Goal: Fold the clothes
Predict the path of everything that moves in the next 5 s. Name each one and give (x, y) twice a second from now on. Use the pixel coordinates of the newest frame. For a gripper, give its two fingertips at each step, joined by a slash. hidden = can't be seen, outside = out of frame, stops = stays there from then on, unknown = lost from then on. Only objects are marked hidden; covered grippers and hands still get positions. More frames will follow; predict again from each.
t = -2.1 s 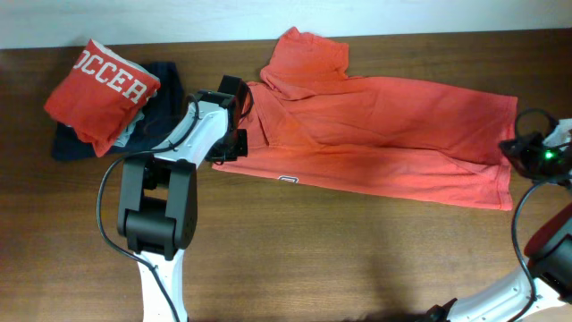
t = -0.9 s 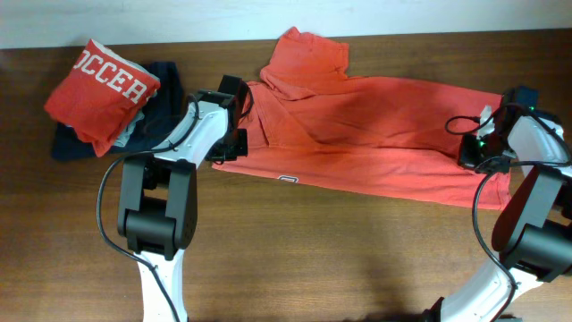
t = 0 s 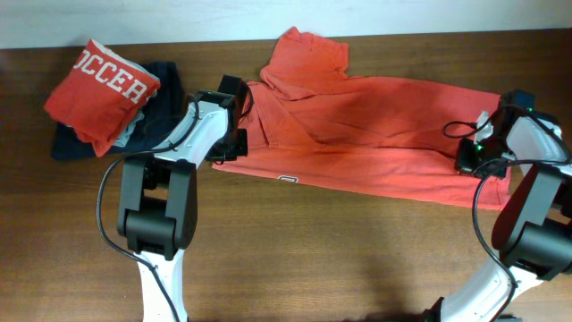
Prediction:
robot's left gripper: (224, 158)/(227, 158) (224, 158)/(227, 158) (224, 158)/(227, 158) (224, 158)/(227, 158) (224, 158)/(227, 158) (224, 158)/(227, 158) (224, 158)/(227, 158) (224, 158)/(227, 158) (224, 160)/(224, 160) (220, 129)/(228, 129) (208, 133)/(215, 132)
robot's right gripper: (461, 172)/(461, 172) (461, 172)/(461, 173) (470, 160)/(471, 160) (479, 142)/(484, 144) (482, 165)/(482, 165) (481, 174)/(481, 174) (473, 169)/(474, 169) (474, 156)/(479, 159) (486, 161)/(492, 164) (501, 198)/(505, 202) (508, 219)/(511, 221)

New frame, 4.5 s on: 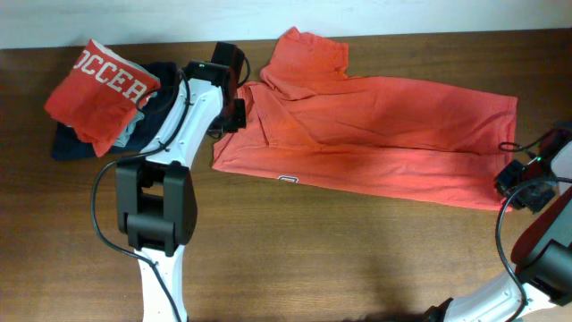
orange-red T-shirt: (368, 132) (371, 134) (375, 136) (377, 138) (377, 138) (377, 138) (375, 142) (371, 146) stops
robot's left gripper: (220, 129)/(228, 129) (208, 133)/(215, 132) (208, 131)/(216, 130) (225, 137)/(225, 137) (246, 160)/(246, 160) (246, 175)/(246, 175) (247, 194)/(247, 194) (252, 221)/(252, 221) (258, 175)/(258, 175) (285, 169)/(285, 169) (285, 161)/(296, 171)
robot's right gripper: (501, 198)/(505, 202) (508, 219)/(511, 221) (520, 217)/(533, 229) (522, 157)/(555, 188) stops

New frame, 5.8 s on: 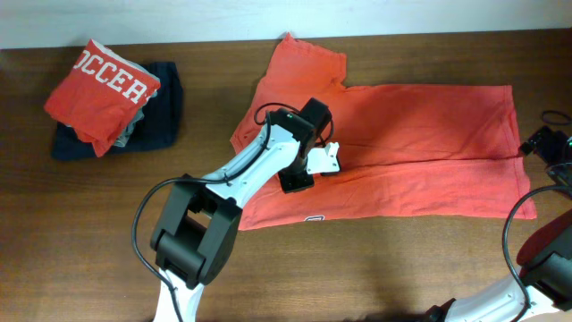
robot's left gripper: (293, 175)/(297, 189) (292, 179)/(296, 191) (294, 177)/(297, 189) (289, 172)/(293, 183) (289, 181)/(292, 191) (290, 184)/(291, 185) (289, 175)/(290, 177) (292, 154)/(293, 157) (302, 136)/(303, 139) (312, 132)/(313, 137) (311, 128)/(315, 136)

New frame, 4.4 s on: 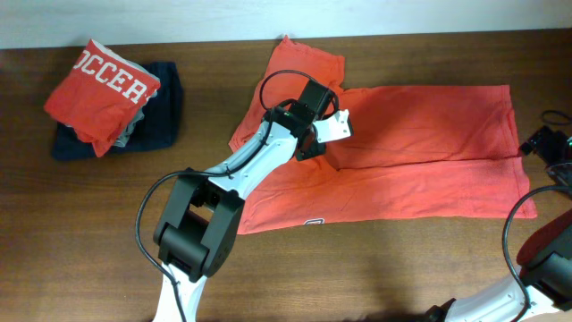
robot's left gripper: (311, 133)/(312, 137) (312, 131)/(314, 137) (257, 105)/(273, 109) (191, 101)/(226, 89) stops
robot's right gripper: (519, 154)/(553, 186) (519, 154)/(553, 186) (519, 154)/(553, 186) (523, 149)/(557, 181) (490, 123)/(522, 145) (326, 126)/(355, 103) (296, 148)/(314, 127) (297, 140)/(312, 123) (298, 139)/(311, 125) (298, 143)/(309, 131) (298, 142)/(308, 132)

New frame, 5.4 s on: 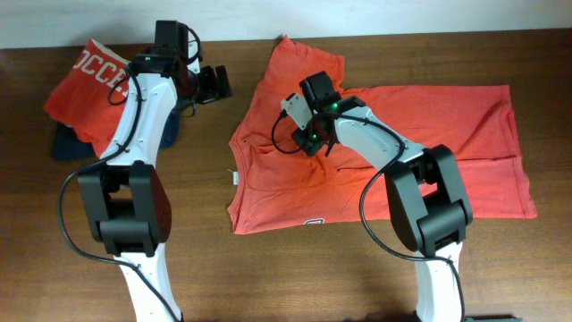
robot's left gripper: (193, 102)/(229, 89) (193, 102)/(229, 89) (193, 102)/(229, 89) (193, 102)/(229, 89) (193, 102)/(229, 89) (193, 101)/(229, 89) (193, 102)/(229, 89) (193, 102)/(229, 89) (194, 91)/(230, 79) (231, 71)/(258, 66) (249, 76)/(278, 73)
robot's right gripper: (299, 143)/(308, 133) (300, 145)/(308, 137) (302, 136)/(302, 136) (316, 137)/(316, 137) (319, 128)/(324, 125) (349, 103)/(364, 99) (436, 93)/(480, 95) (510, 96)/(554, 111) stops

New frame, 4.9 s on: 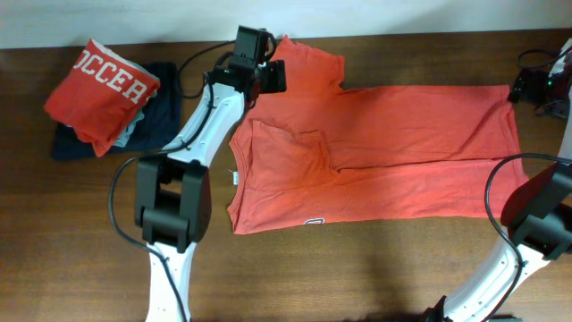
robot's left gripper: (249, 76)/(279, 73) (252, 75)/(280, 75) (252, 95)/(275, 95) (246, 108)/(269, 110) (242, 111)/(266, 113) (257, 49)/(282, 49) (267, 76)/(288, 77) (261, 91)/(281, 92) (260, 48)/(282, 48) (261, 54)/(281, 54) (263, 57)/(281, 57)

